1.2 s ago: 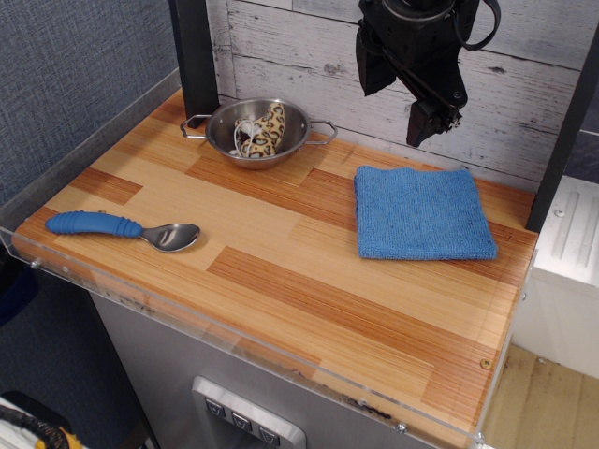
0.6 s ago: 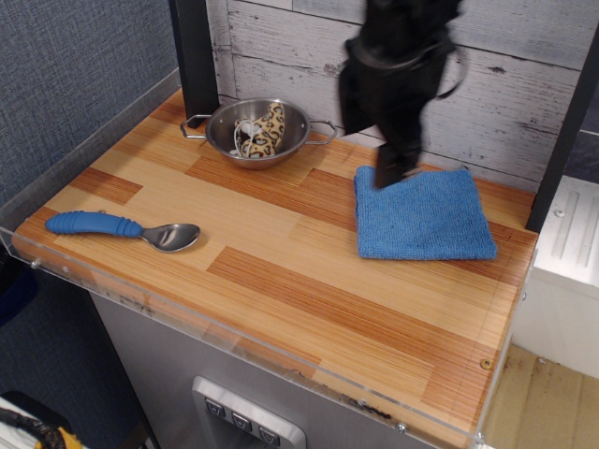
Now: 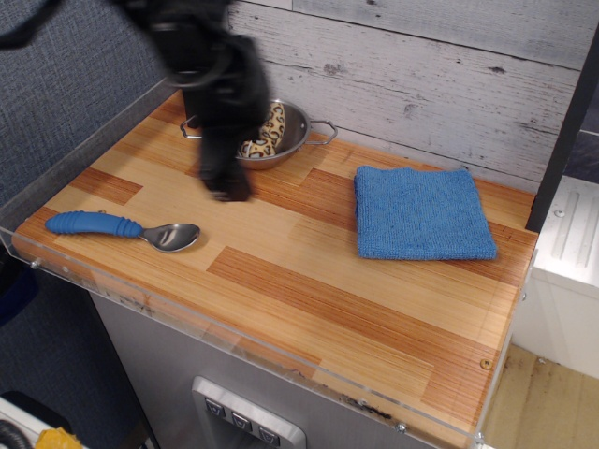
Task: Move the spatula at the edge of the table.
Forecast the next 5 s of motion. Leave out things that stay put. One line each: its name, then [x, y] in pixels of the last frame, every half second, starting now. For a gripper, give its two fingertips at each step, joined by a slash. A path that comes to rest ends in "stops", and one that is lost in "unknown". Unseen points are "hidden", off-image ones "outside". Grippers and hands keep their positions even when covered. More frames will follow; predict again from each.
blue-handled metal spoon: [123, 230] [123, 230] [123, 230] [123, 230] [123, 230] [123, 227] [126, 223] [146, 200] [194, 189] [276, 233] [332, 287]
black robot gripper: [234, 198]/[248, 150] [163, 199]/[182, 141] [120, 205]/[140, 148] [107, 234]/[129, 181] [101, 250]/[124, 203] [102, 247]/[119, 212] [108, 238]/[118, 212] [125, 216]/[135, 188] [168, 206]/[179, 177] [246, 246]/[258, 215] [300, 298]/[313, 266]

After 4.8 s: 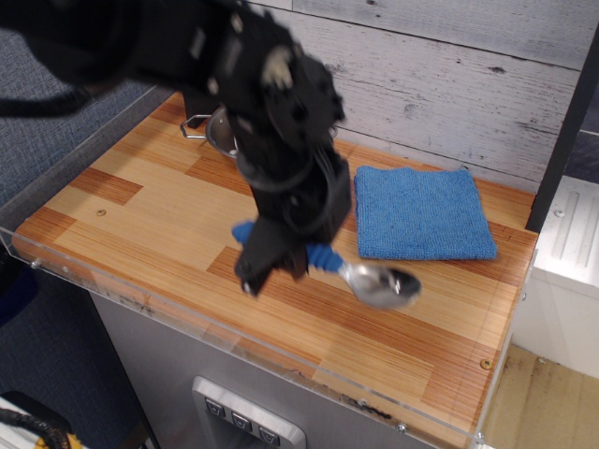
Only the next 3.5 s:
blue-handled metal spoon: [327, 265] [343, 314] [371, 333] [394, 348] stops
black robot gripper: [296, 275]/[308, 243] [311, 325]/[324, 292] [342, 344]/[356, 312] [367, 361]/[383, 326] [365, 371]/[394, 317] [373, 333]/[402, 270] [377, 212]/[401, 150] [376, 207]/[400, 140]

